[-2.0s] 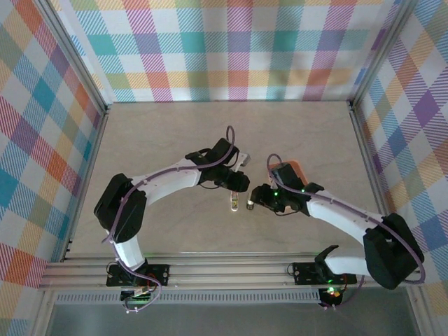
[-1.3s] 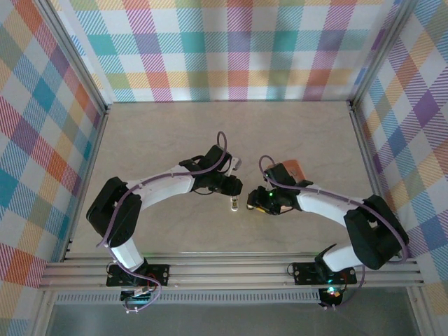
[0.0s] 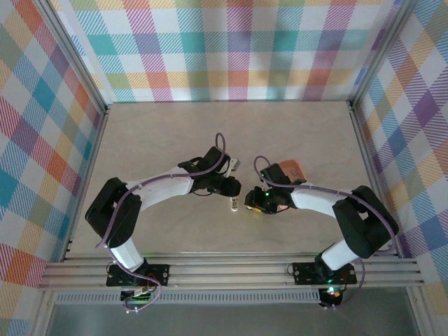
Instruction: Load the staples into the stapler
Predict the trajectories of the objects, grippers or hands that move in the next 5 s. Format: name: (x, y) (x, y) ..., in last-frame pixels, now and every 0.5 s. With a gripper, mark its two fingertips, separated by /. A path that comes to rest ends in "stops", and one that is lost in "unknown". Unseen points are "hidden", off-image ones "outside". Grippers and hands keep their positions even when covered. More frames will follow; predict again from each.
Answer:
small white stapler: (251, 202) (252, 202) (254, 204) (253, 204) (253, 204) (253, 204) (254, 203) (255, 199) (250, 182) (247, 175) (247, 175)
robot's left gripper: (233, 189)/(238, 190) (230, 187)/(235, 189) (230, 187)/(235, 188) (230, 187)/(235, 188) (229, 186)/(234, 188) (216, 184)/(226, 185) (203, 185)/(214, 184) stops
robot's right gripper: (248, 204)/(254, 207) (252, 207)/(260, 210) (251, 203)/(261, 207) (257, 205)/(262, 208) (255, 206)/(262, 209) (255, 195)/(266, 196) (251, 205)/(260, 202) (253, 200)/(257, 198) (246, 179)/(251, 178) (243, 176)/(251, 175) (267, 168)/(277, 169)

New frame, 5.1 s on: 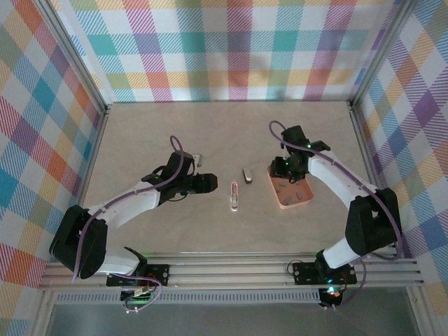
orange plastic tray: (290, 185) (290, 185) (285, 191) (282, 194) stops
strip of staples: (299, 195) hidden hidden (289, 207) stops
robot's left gripper: (202, 183)/(215, 182) (205, 186)/(218, 184) (206, 187)/(219, 186) (206, 186)/(219, 185) (205, 188)/(218, 187) (205, 188)/(218, 187) (200, 189)/(214, 187) (197, 194)/(211, 192) stops
robot's right gripper: (273, 174)/(285, 175) (270, 195)/(281, 198) (263, 204)/(274, 207) (264, 203)/(275, 205) (276, 187)/(287, 188) (276, 179)/(282, 174) (276, 186)/(281, 179) (285, 199)/(295, 198) (284, 202)/(293, 201) (284, 205)/(292, 204) (283, 205)/(290, 205)

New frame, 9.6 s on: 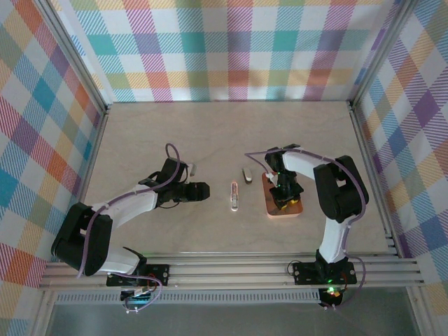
robot's left gripper: (193, 194)/(207, 192) (193, 194)/(207, 193) (193, 194)/(207, 192) (193, 192)/(207, 191) (194, 188)/(207, 187) (192, 191)/(205, 189) (184, 195)/(201, 193) (181, 196)/(203, 196) stops
robot's right gripper: (283, 208)/(289, 206) (283, 207)/(287, 206) (280, 196)/(283, 195) (277, 186)/(281, 185) (266, 183)/(270, 183) (251, 193)/(255, 193) (236, 200)/(241, 200) (232, 199)/(236, 198) stops

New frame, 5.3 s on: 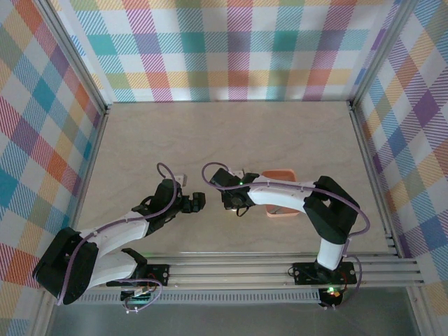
robot's right gripper: (233, 199)/(237, 199) (233, 199)/(237, 199) (233, 200)/(236, 199) (233, 200)/(236, 199) (236, 197)/(240, 197) (245, 217)/(249, 216) (244, 222)/(250, 222) (248, 219)/(256, 220) (242, 219)/(250, 220) stops

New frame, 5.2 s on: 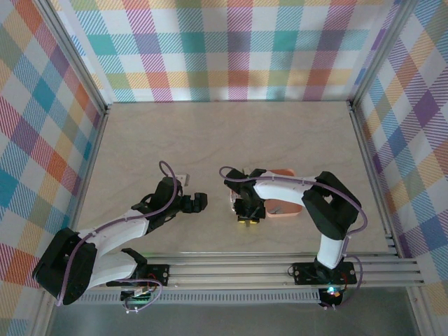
robot's right gripper: (244, 220)/(250, 221) (246, 221)/(250, 221) (245, 212)/(248, 212) (237, 201)/(241, 201) (234, 197)/(237, 197) (232, 198)/(236, 197) (233, 199)/(237, 199) (233, 200)/(237, 200) (233, 194)/(237, 194) (234, 198)/(237, 198) (233, 199)/(237, 199)

